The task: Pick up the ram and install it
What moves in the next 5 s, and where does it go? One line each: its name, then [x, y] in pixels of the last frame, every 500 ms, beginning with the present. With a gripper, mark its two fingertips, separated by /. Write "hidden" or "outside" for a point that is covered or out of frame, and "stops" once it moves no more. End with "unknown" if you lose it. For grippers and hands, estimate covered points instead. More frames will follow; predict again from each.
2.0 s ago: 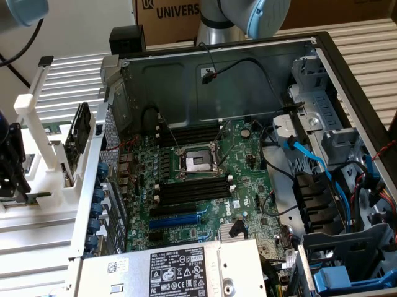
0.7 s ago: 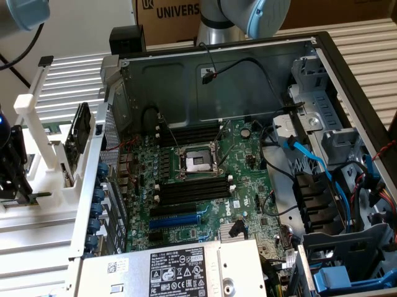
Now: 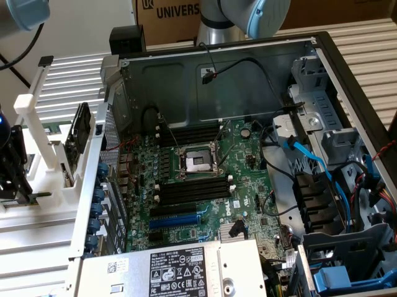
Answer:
green RAM stick: [17, 199] [17, 199] [17, 198] [15, 196] [12, 186] [8, 172] [3, 158] [1, 147] [1, 136] [0, 126] [1, 119]

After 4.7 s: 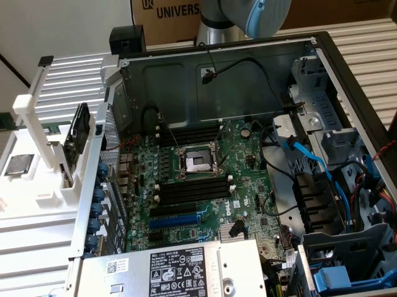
green RAM stick: [0, 122] [1, 117] [5, 108] [11, 98] [24, 93] [37, 88] [51, 85] [65, 81] [79, 78] [94, 75] [112, 73]
black robot gripper: outside [0, 113]/[1, 110] [5, 106]/[6, 103] [13, 96]/[15, 93] [26, 91]/[28, 88] [40, 86]/[41, 83] [55, 82]/[56, 79] [70, 79]/[72, 76] [86, 75]/[87, 72] [101, 72]/[102, 69] [120, 70]/[120, 67]

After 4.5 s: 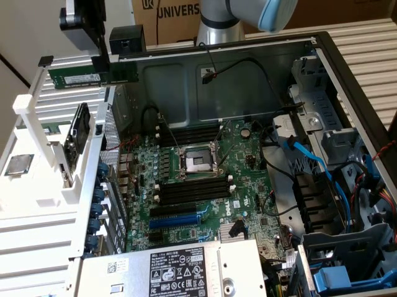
green RAM stick: [94, 75] [112, 73] [130, 71] [148, 69] [163, 69] [168, 75] [173, 81] [178, 87] [182, 97] [186, 111] [188, 121]
black robot gripper: [101, 72]/[102, 69] [120, 70]/[120, 67] [138, 69]/[139, 65] [156, 67]/[157, 64] [172, 67]/[172, 64] [177, 73]/[177, 70] [182, 79]/[182, 76] [187, 85]/[187, 82] [192, 94]/[192, 91] [196, 108]/[196, 105] [198, 118]/[198, 115]

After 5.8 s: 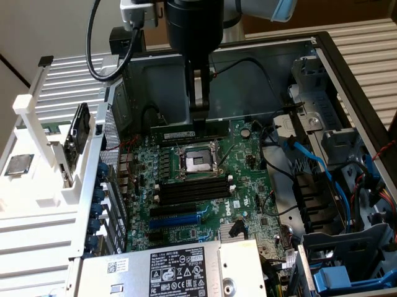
green RAM stick: [190, 132] [190, 131] [190, 136] [191, 139] [191, 141] [192, 146] [192, 150] [192, 155] [193, 159] [193, 163] [194, 166]
black robot gripper: [199, 130]/[199, 127] [199, 129]/[199, 126] [199, 133]/[199, 130] [199, 136]/[199, 133] [200, 139]/[200, 136] [200, 143]/[200, 140] [201, 148]/[201, 145] [202, 152]/[202, 149] [202, 157]/[202, 153] [203, 160]/[203, 157] [203, 164]/[203, 161]

